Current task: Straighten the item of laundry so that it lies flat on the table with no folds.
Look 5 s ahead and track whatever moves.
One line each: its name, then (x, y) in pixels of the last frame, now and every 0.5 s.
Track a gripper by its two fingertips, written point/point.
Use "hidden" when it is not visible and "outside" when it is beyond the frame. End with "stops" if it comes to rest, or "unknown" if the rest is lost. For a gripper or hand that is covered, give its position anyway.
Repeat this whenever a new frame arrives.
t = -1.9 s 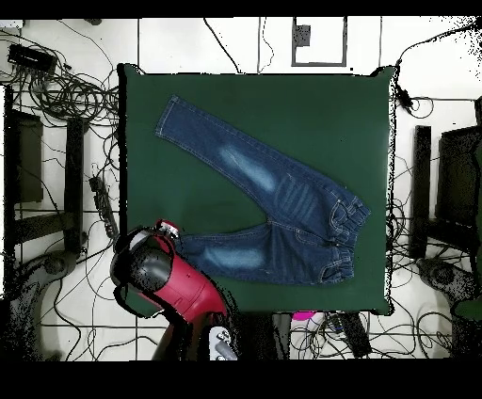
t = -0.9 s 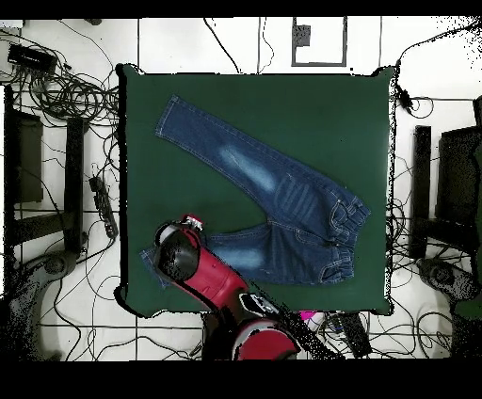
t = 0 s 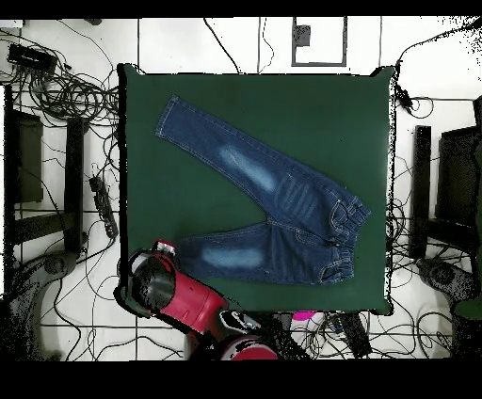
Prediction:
robot gripper: (165, 257)/(175, 263) (164, 271)/(175, 277) (183, 274)/(194, 280) (188, 275)/(199, 281) (190, 276)/(196, 280) (187, 276)/(190, 278) (182, 276)/(185, 279) (178, 277)/(182, 279) (176, 279)/(179, 281) (164, 289)/(167, 291) (159, 291)/(162, 293)

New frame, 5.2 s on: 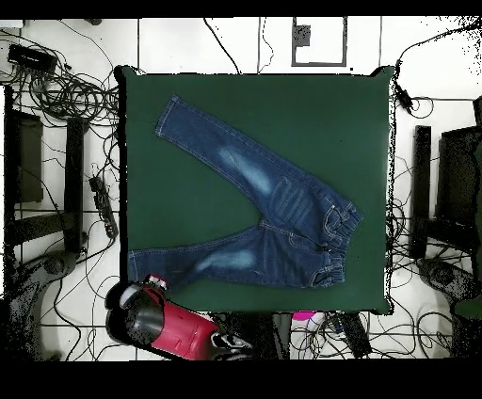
robot gripper: (160, 288)/(163, 290) (166, 287)/(169, 289) (167, 290)/(170, 292) (167, 291)/(170, 294) (167, 291)/(170, 293) (167, 290)/(170, 292) (167, 289)/(170, 291) (167, 288)/(170, 291) (168, 286)/(171, 289) (169, 283)/(172, 285) (167, 269)/(170, 271)

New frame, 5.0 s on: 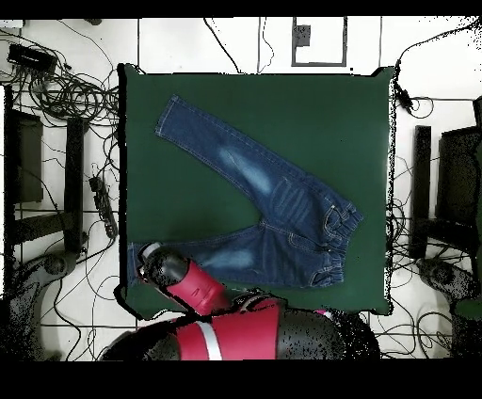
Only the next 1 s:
robot gripper: (167, 269)/(170, 271) (164, 244)/(167, 246) (170, 222)/(173, 224)

